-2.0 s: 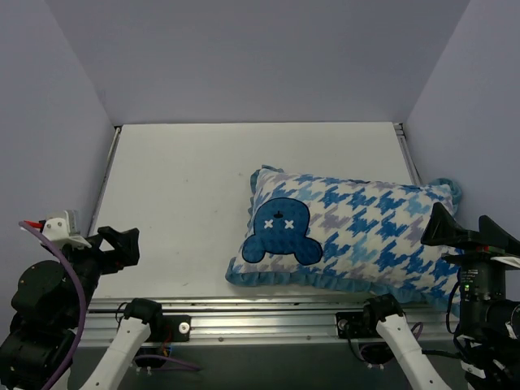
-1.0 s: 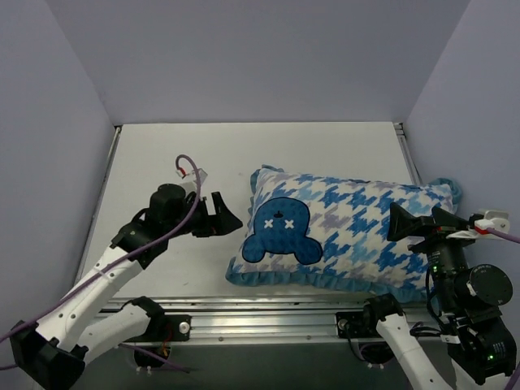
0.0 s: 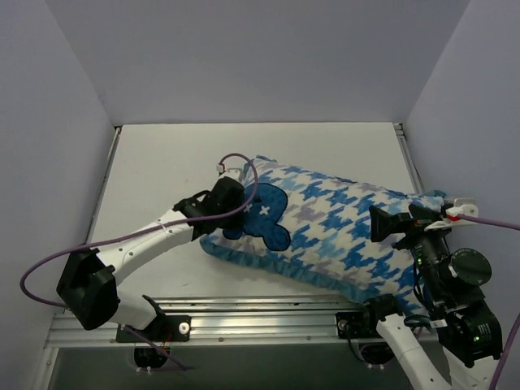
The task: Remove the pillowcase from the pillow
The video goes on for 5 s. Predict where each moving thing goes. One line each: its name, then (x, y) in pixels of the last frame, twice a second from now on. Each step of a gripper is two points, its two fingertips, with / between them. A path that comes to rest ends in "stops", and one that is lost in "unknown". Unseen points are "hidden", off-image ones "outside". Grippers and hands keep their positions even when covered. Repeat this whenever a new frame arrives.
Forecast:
blue and white ruffled pillowcase: (329, 231) (281, 210) (265, 204) (274, 206) (272, 206) (257, 210) (247, 210) (248, 210) (249, 208) (258, 204) (290, 202)
robot's left gripper: (239, 219)/(239, 219) (167, 176)/(193, 176) (197, 197)/(224, 192) (206, 193)/(230, 187) (209, 183)/(236, 179) (222, 199)/(247, 195) (210, 186)/(236, 182) (219, 205)/(245, 203) (224, 209)/(248, 204) (226, 207)/(250, 203) (261, 198)/(286, 197)
robot's right gripper: (371, 204)/(409, 202) (339, 197)/(372, 194) (297, 215)/(325, 214) (235, 282)/(260, 270) (302, 170)/(335, 175) (276, 214)/(304, 212) (260, 223)/(287, 220) (302, 196)/(324, 206) (289, 209)/(305, 217) (287, 208)/(288, 208) (303, 159)/(305, 158)

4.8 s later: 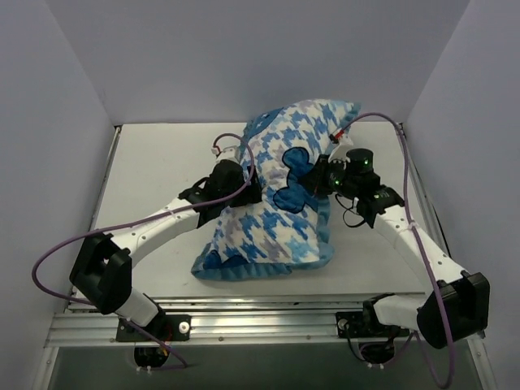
blue and white ruffled pillowcase: (275, 197) (307, 208) (284, 227) (284, 227) (284, 228) (269, 234) (264, 236) (252, 235) (232, 236) (220, 240) (219, 241)
robot's left gripper: (239, 197)/(264, 193) (242, 227)/(267, 223) (204, 241)/(229, 234) (209, 185)/(235, 180) (241, 187)/(244, 186) (223, 223)/(223, 223) (213, 242)/(240, 244) (218, 212)/(243, 209) (176, 215)/(202, 207) (212, 196)/(240, 193) (222, 216)/(248, 213)
robot's right gripper: (298, 180)/(300, 180) (277, 192)/(280, 191) (233, 215)/(256, 201) (288, 223)/(320, 218) (304, 227)/(335, 229) (289, 193)/(315, 195) (288, 168)/(317, 169) (321, 204)/(351, 207) (264, 230)/(290, 226) (274, 198)/(303, 195) (282, 194)/(306, 191)

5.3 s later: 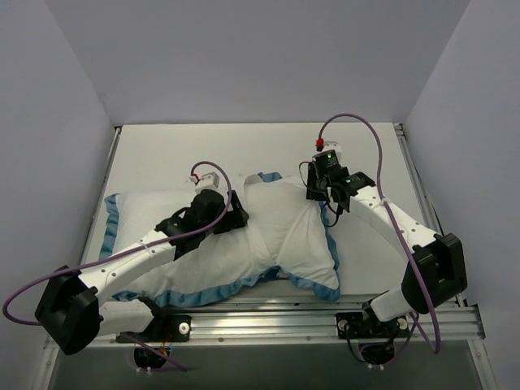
blue and white ruffled pillowcase: (219, 241) (219, 241) (219, 241) (218, 242) (216, 245) (215, 249) (213, 251) (215, 251) (215, 252) (208, 246) (206, 238)
robot's left gripper: (223, 222)/(247, 217) (225, 213)/(251, 212) (268, 176)/(295, 185) (282, 200)/(283, 201) (277, 212)/(277, 212) (272, 223)/(272, 223) (268, 225)/(268, 225) (280, 230)/(280, 230) (282, 239)/(282, 239) (256, 186)/(256, 186) (256, 178)/(268, 179)
robot's right gripper: (311, 192)/(321, 192) (302, 200)/(304, 199) (298, 199)/(300, 199) (298, 201)/(300, 201) (301, 198)/(303, 199) (307, 200)/(309, 201) (305, 207)/(306, 207) (306, 194)/(308, 194) (305, 212)/(307, 212) (313, 195)/(315, 196) (309, 182)/(324, 184)

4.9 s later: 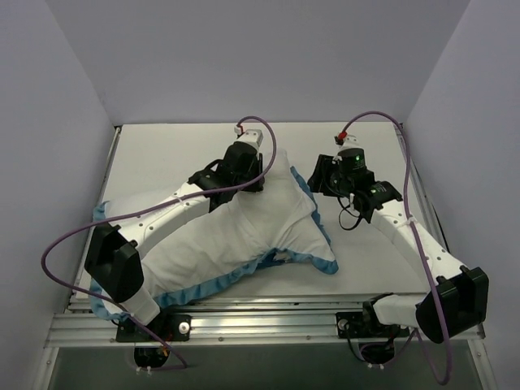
blue and white ruffled pillowcase: (206, 238) (206, 240) (206, 239) (205, 238) (203, 237) (194, 240) (201, 240) (205, 234) (212, 211) (218, 199) (217, 199)
white pillow: (204, 232) (206, 234) (205, 234) (204, 232) (201, 229) (193, 227) (200, 231) (204, 226) (211, 202) (216, 189) (216, 189)
robot's left gripper: (258, 179)/(264, 180) (265, 189)/(290, 204) (265, 201)/(275, 207) (271, 204)/(271, 204) (254, 188)/(254, 188) (239, 179)/(239, 179) (245, 176)/(269, 177) (197, 228)/(223, 220) (213, 187)/(238, 181) (200, 212)/(224, 207) (224, 242)/(243, 239)
robot's right gripper: (309, 182)/(323, 184) (307, 200)/(327, 203) (295, 214)/(314, 218) (287, 220)/(303, 222) (314, 223)/(316, 223) (304, 228)/(307, 228) (296, 204)/(322, 203) (282, 218)/(306, 213) (265, 238)/(287, 232) (253, 240)/(280, 234) (255, 241)/(273, 237)

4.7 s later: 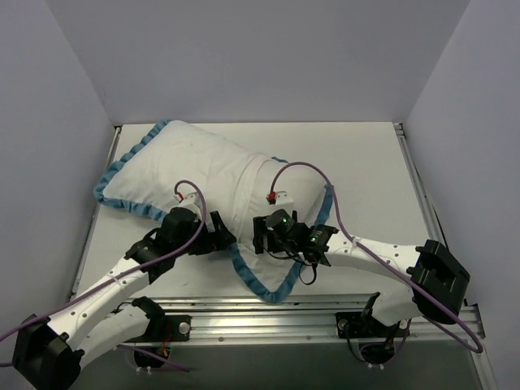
blue and white ruffled pillowcase: (218, 199) (217, 199) (218, 199) (232, 187) (242, 179) (278, 175) (306, 172) (306, 173) (307, 176) stops
white pillow: (216, 189) (216, 189) (229, 188) (252, 198) (266, 204) (271, 199) (277, 193) stops
robot's left gripper: (213, 241)/(235, 237) (234, 242)/(234, 242) (222, 227)/(222, 227) (219, 212)/(224, 209) (201, 218)/(223, 207) (221, 219)/(244, 211) (208, 174)/(235, 171) (258, 227)/(279, 249) (256, 244)/(256, 244) (258, 242)/(258, 242) (261, 234)/(261, 234)
robot's right gripper: (254, 242)/(276, 238) (260, 238)/(262, 237) (279, 217)/(282, 216) (293, 243)/(301, 237) (299, 213)/(332, 204) (284, 233)/(309, 230) (263, 227)/(287, 222) (300, 217)/(328, 222) (295, 238)/(319, 243) (281, 243)/(300, 250) (277, 246)/(290, 250)

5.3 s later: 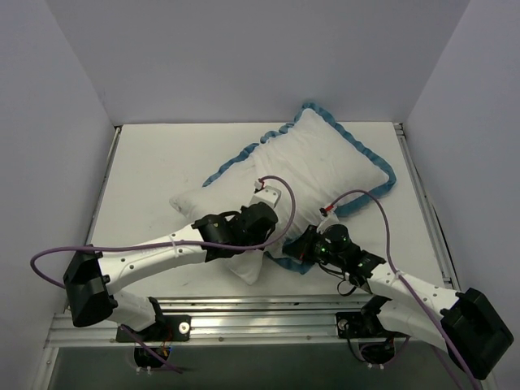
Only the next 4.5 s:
blue and white ruffled pillowcase: (309, 177) (310, 177) (322, 192) (315, 201) (314, 202) (315, 204) (321, 203) (323, 204) (310, 204) (271, 201)
white pillow: (279, 194) (279, 190) (281, 208) (271, 221) (271, 222) (270, 221) (266, 217) (261, 219) (243, 218) (211, 217)
robot's left gripper: (259, 232)/(259, 232) (220, 225)/(220, 225) (210, 231)/(212, 231) (216, 211)/(244, 216) (224, 189)/(248, 190) (247, 196)/(247, 196) (244, 181)/(244, 181) (238, 182)/(238, 182) (220, 177)/(220, 177) (170, 203)/(170, 203)
robot's right gripper: (285, 248)/(286, 249) (332, 196)/(334, 197) (355, 189)/(359, 193) (334, 185)/(356, 194) (301, 192)/(326, 193) (286, 179)/(312, 176) (264, 168)/(288, 162) (273, 171)/(275, 170) (332, 157)/(334, 158) (368, 150)/(370, 151)

